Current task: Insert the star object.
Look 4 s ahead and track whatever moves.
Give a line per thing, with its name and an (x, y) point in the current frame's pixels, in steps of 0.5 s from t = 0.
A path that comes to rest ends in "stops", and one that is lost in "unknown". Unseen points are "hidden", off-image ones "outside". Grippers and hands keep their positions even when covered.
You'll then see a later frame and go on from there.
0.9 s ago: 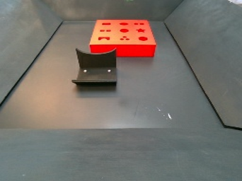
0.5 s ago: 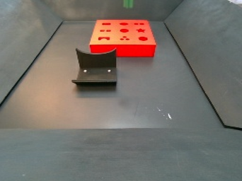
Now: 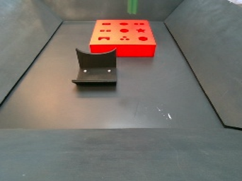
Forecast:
green star peg: (132, 7) (136, 10) (141, 13) (142, 15) (141, 15) stops

